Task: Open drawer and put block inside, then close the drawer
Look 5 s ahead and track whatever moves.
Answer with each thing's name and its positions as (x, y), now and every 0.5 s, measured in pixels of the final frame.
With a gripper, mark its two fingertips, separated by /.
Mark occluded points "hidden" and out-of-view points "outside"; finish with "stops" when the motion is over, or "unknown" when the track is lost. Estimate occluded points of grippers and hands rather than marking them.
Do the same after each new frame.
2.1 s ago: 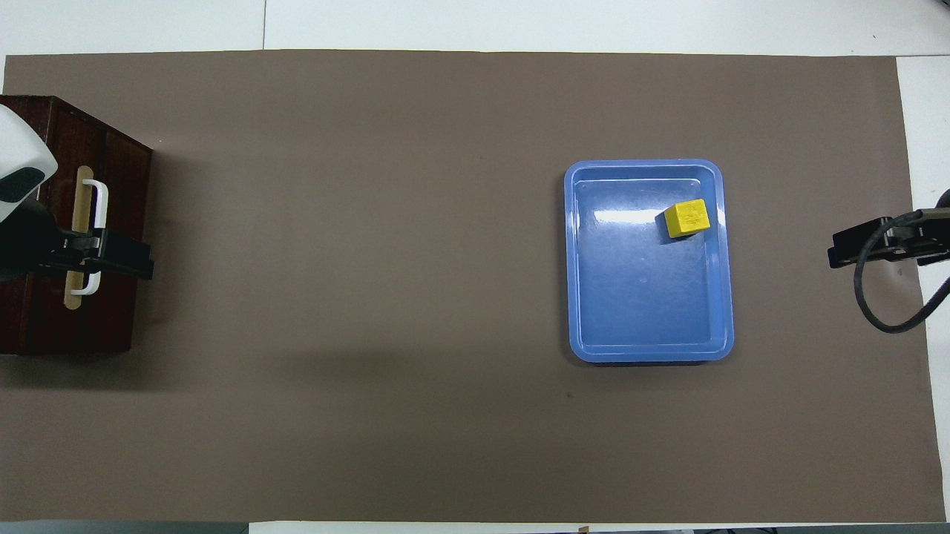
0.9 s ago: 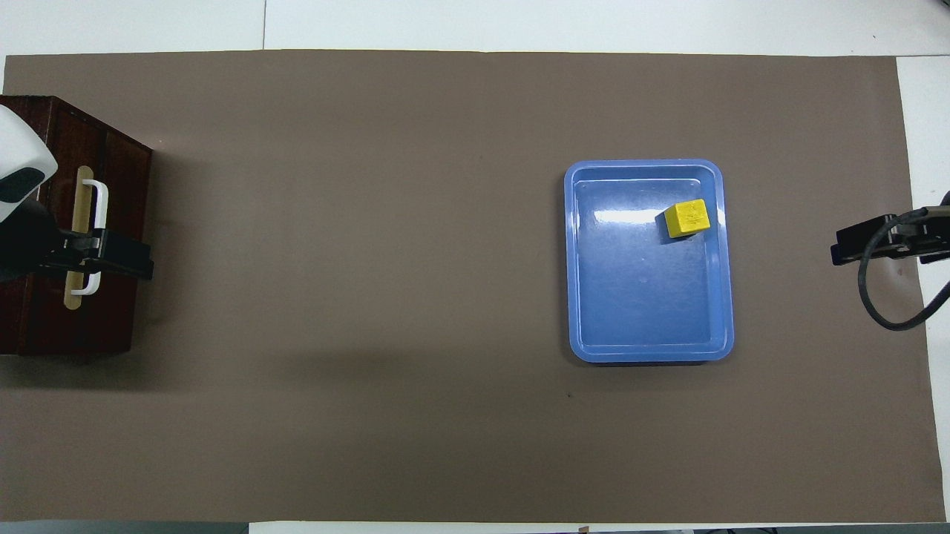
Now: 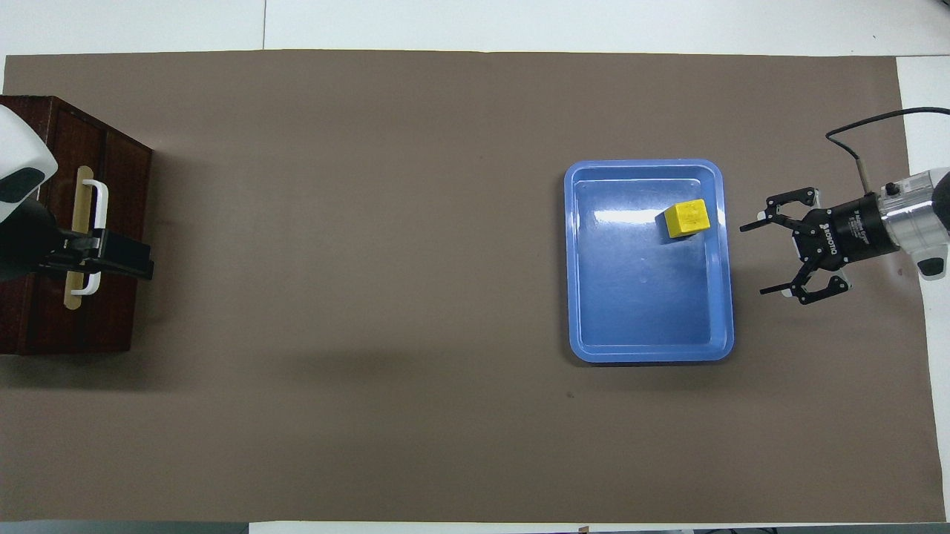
yellow block: (686, 218) (686, 218) (686, 218) (686, 218) (686, 218) (686, 219) (685, 220) (660, 206) (619, 191) (583, 201) (582, 202)
wooden drawer with white handle: (27, 234) (27, 234) (27, 234) (27, 234) (27, 234) (27, 234) (27, 234) (27, 234) (31, 234) (61, 233) (94, 234)
robot's left gripper: (142, 269)/(59, 269) (142, 270)/(59, 270) (144, 269)/(62, 268) (139, 245)/(53, 238) (152, 228)/(75, 213) (153, 223)/(81, 209) (144, 222)/(74, 211) (157, 223)/(90, 214) (177, 221)/(112, 209) (217, 227)/(153, 213) (236, 232)/(173, 218)
robot's right gripper: (751, 285)/(734, 230) (737, 253)/(725, 198) (714, 248)/(703, 196) (714, 242)/(702, 191) (706, 244)/(693, 194) (703, 241)/(692, 198) (697, 233)/(689, 204) (685, 208)/(678, 176) (621, 210)/(610, 173) (598, 219)/(587, 181) (600, 219)/(589, 180)

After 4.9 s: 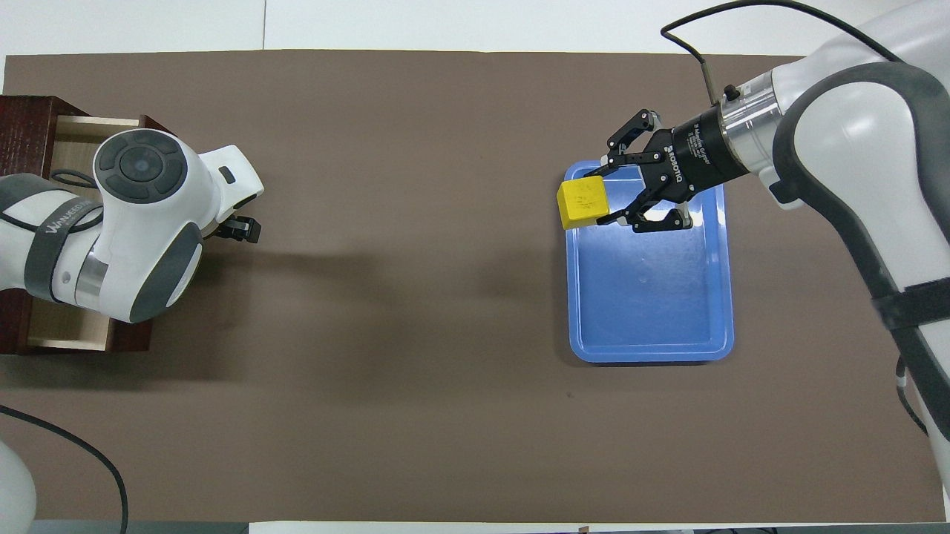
yellow block: (582, 202) (583, 202) (574, 201) (540, 207) (487, 222) (433, 237) (408, 244) (411, 245) (433, 243) (448, 237) (441, 235)
robot's left gripper: (234, 231)/(171, 217) (246, 233)/(183, 220) (240, 208)/(167, 211) (316, 183)/(263, 234) (317, 182)/(266, 234) (318, 180)/(270, 235) (319, 177)/(275, 235) (319, 177)/(275, 235) (320, 174)/(280, 235) (351, 179)/(297, 228) (355, 175)/(313, 233)
robot's right gripper: (599, 219)/(588, 181) (600, 218)/(589, 180) (600, 218)/(589, 180) (537, 226)/(529, 188) (467, 249)/(461, 211) (433, 256)/(429, 217) (419, 264)/(415, 225) (422, 263)/(418, 224) (448, 264)/(444, 226) (475, 248)/(473, 211) (476, 248)/(474, 211)

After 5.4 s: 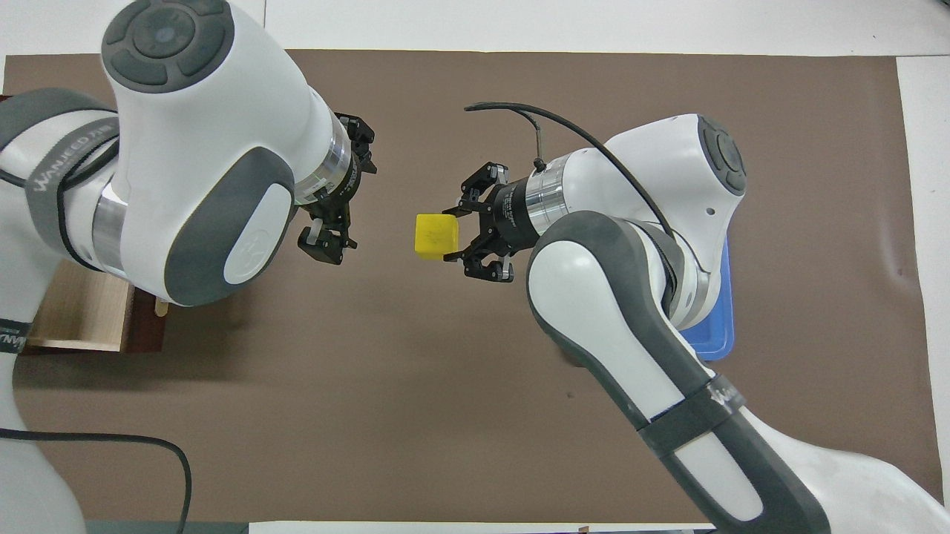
yellow block: (436, 234) (411, 241) (409, 243) (410, 243) (410, 243) (410, 242) (407, 240) (368, 226) (170, 192) (91, 190) (106, 202)
robot's left gripper: (364, 171)/(348, 240) (377, 178)/(374, 246) (384, 196)/(380, 261) (393, 209)/(390, 274) (395, 213)/(393, 269) (395, 222)/(394, 260) (393, 220)/(391, 258) (348, 204)/(344, 242) (147, 166)/(141, 208) (63, 167)/(56, 207) (92, 182)/(85, 218)
robot's right gripper: (448, 254)/(447, 216) (418, 263)/(418, 225) (420, 262)/(420, 224) (420, 263)/(420, 224) (420, 262)/(420, 224) (421, 262)/(421, 223) (418, 265)/(423, 210) (462, 235)/(472, 169) (606, 220)/(591, 154) (729, 225)/(680, 182) (841, 240)/(769, 232)

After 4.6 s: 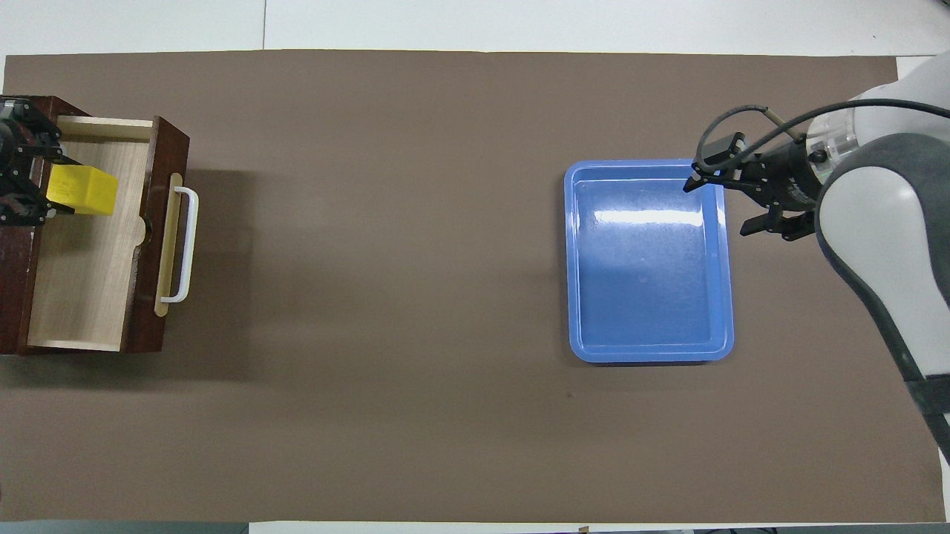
yellow block: (82, 190) (107, 205) (117, 219) (122, 228) (122, 231) hidden hidden hidden hidden hidden hidden
wooden drawer with white handle: (104, 234) (104, 234) (104, 234) (104, 234) (104, 234) (104, 234) (104, 234) (97, 234) (67, 233) (28, 234) (27, 234)
robot's left gripper: (66, 167)/(59, 206) (97, 185)/(90, 220) (112, 204)/(103, 238) (117, 211)/(108, 245) (107, 190)/(90, 252) (159, 177)/(137, 243) (171, 196)/(145, 255) (167, 202)/(141, 260) (100, 190)/(77, 250) (70, 191)/(47, 250) (70, 190)/(46, 250)
robot's right gripper: (748, 226)/(695, 189) (858, 245)/(782, 240) (916, 269)/(831, 276) (915, 266)/(833, 267) (909, 264)/(828, 261) (922, 277)/(841, 272) (919, 276)/(838, 271) (925, 258)/(843, 254) stops

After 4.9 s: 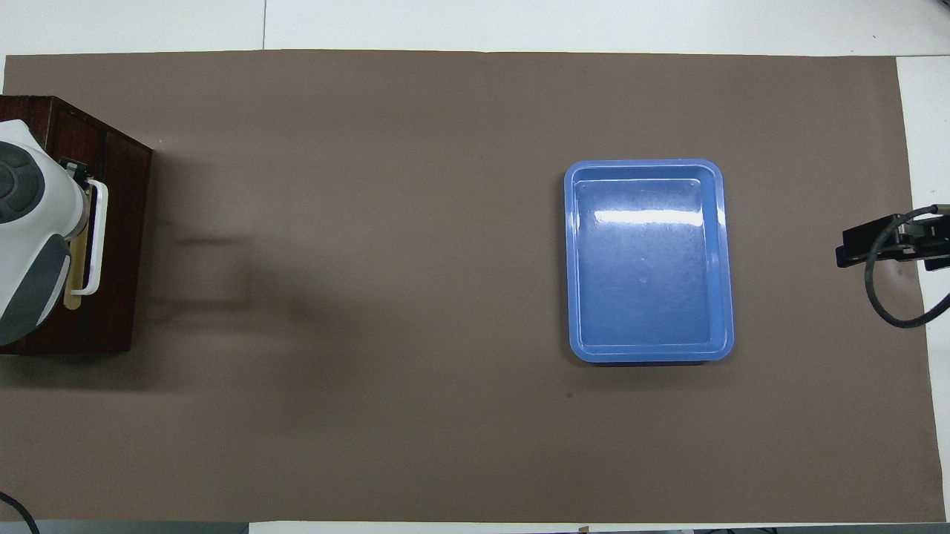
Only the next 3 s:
robot's left gripper: (70, 190)/(46, 250) (112, 186)/(87, 245) (124, 194)/(73, 253) (108, 247)/(28, 280) (133, 252)/(52, 275) (141, 255)/(59, 271) (154, 257)/(75, 264)

